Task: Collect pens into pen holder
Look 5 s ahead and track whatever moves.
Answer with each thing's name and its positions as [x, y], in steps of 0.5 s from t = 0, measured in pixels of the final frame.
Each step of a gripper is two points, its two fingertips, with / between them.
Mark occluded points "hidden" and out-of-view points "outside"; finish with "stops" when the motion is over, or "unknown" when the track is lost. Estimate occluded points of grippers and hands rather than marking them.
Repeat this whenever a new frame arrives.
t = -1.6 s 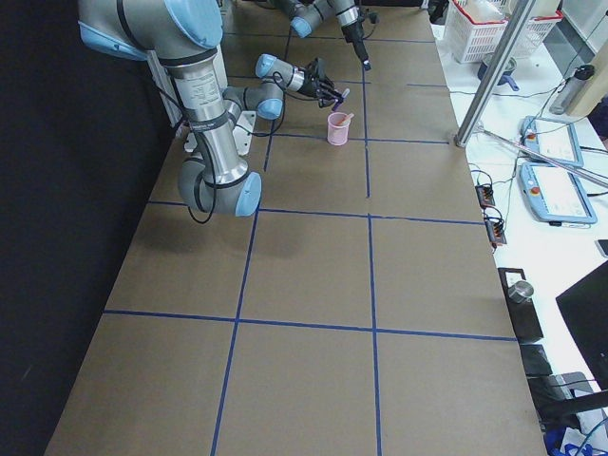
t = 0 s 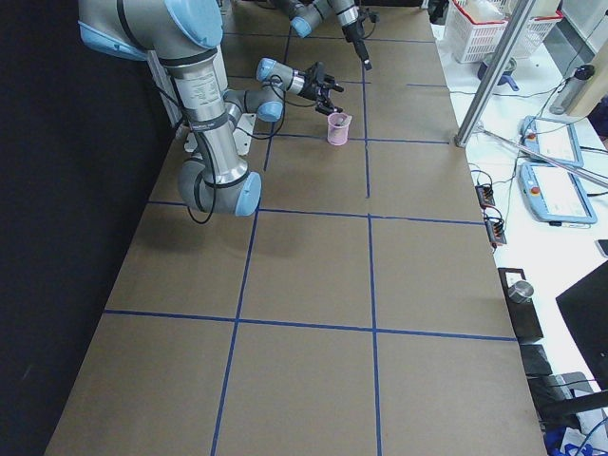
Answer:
robot's left gripper: [366, 68]/[369, 71] [365, 66]/[366, 72] [367, 50]/[363, 58] [368, 21]/[363, 27] outside outside outside outside stops
robot's right gripper: [344, 94]/[343, 111] [362, 94]/[360, 114] [381, 113]/[381, 133] [393, 143]/[395, 166] [384, 197]/[389, 221] [363, 237]/[371, 266] [332, 272]/[338, 304] [319, 285]/[323, 317] [309, 279]/[314, 311] stops

